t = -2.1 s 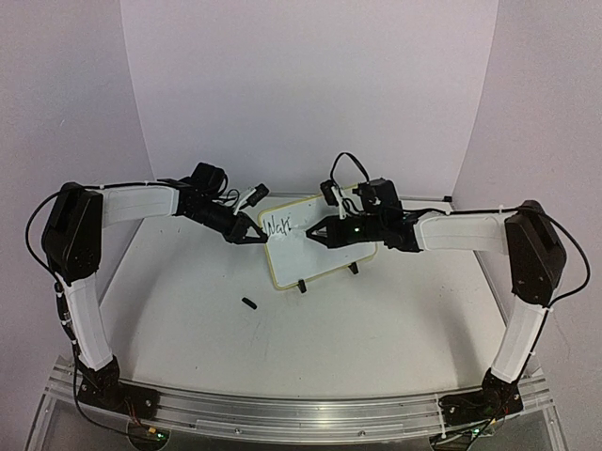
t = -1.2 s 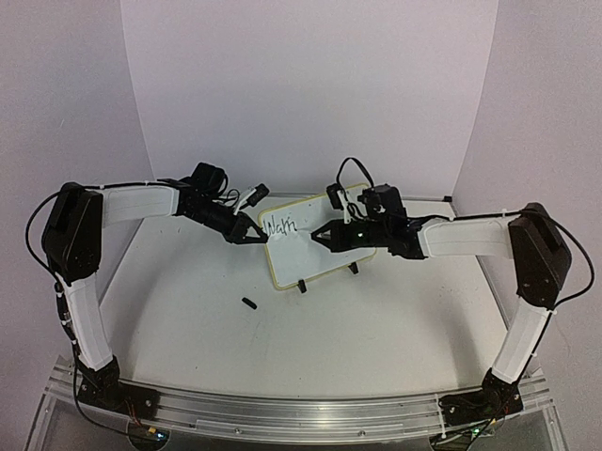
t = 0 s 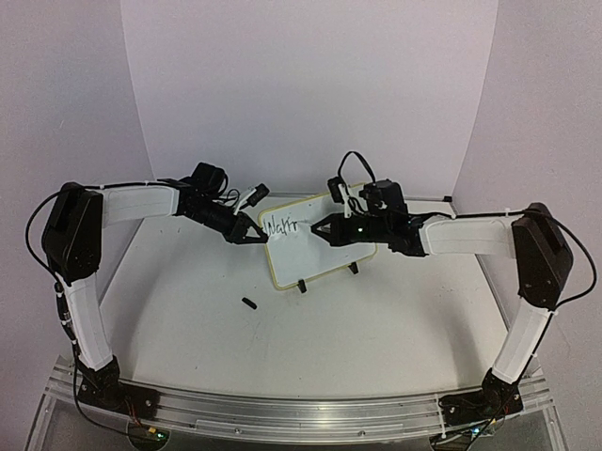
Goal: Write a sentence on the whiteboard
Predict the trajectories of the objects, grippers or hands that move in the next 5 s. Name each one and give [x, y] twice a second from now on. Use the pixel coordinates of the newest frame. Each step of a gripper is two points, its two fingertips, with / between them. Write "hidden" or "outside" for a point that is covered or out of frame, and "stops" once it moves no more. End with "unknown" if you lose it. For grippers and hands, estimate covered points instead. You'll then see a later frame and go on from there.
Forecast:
white marker pen: [312, 227] [319, 224] [321, 228] [323, 224] [323, 223] [324, 222] [326, 221] [325, 215] [322, 216] [323, 226] [328, 231]
right gripper: [310, 226]/[311, 231] [317, 224]/[317, 229] [319, 228]/[319, 233] [320, 224]/[320, 229] [321, 223]/[321, 228] [322, 222]/[322, 227] [324, 221]/[324, 226] [323, 215]/[323, 220] [320, 216]/[321, 222] [321, 226]/[322, 231] [326, 230]/[326, 236]

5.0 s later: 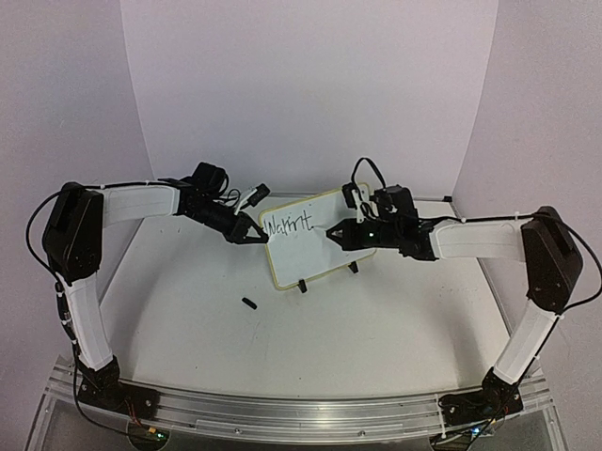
white marker pen: [328, 231] [330, 211] [327, 213] [329, 231] [328, 227] [328, 223] [330, 220] [333, 227] [336, 230] [342, 221] [355, 216]
right gripper: [326, 230]/[326, 236] [328, 211]/[328, 216] [325, 213]/[325, 218] [327, 230]/[327, 236] [326, 226]/[327, 232] [326, 222]/[326, 228] [328, 219]/[328, 225] [331, 226]/[331, 232] [334, 230]/[334, 235] [340, 221]/[340, 226] [353, 216]/[353, 221]

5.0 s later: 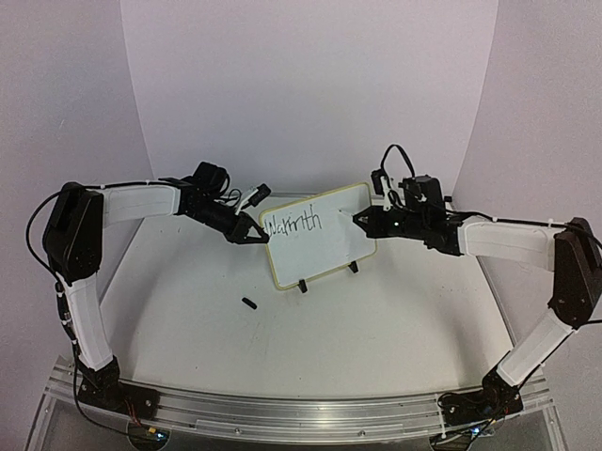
white marker pen: [355, 216] [348, 214] [346, 217] [349, 229] [349, 213] stops
right gripper: [353, 216]/[353, 221] [346, 213]/[346, 218] [344, 216]/[344, 222] [347, 229]/[347, 234] [347, 213]/[347, 218] stops

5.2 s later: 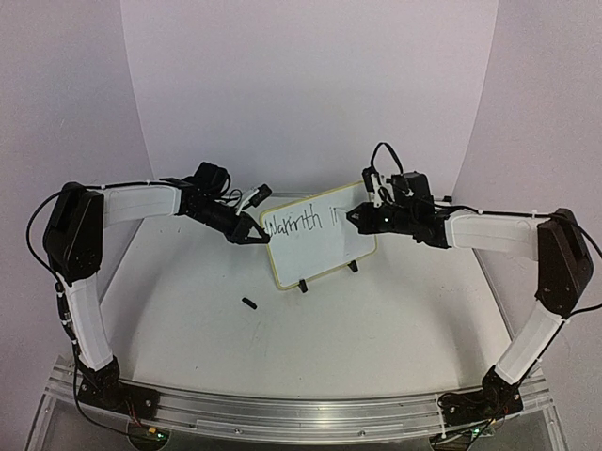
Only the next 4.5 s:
white marker pen: [348, 213] [350, 213] [352, 219] [356, 221] [363, 216] [364, 211] [362, 216] [363, 220] [363, 215] [362, 209]
right gripper: [346, 213]/[346, 218] [348, 212]/[349, 217] [350, 219]/[351, 224] [354, 220]/[355, 226] [361, 215]/[362, 221] [362, 210]/[362, 216] [360, 216]/[360, 221] [361, 219]/[361, 225] [361, 214]/[361, 220] [360, 209]/[360, 215]

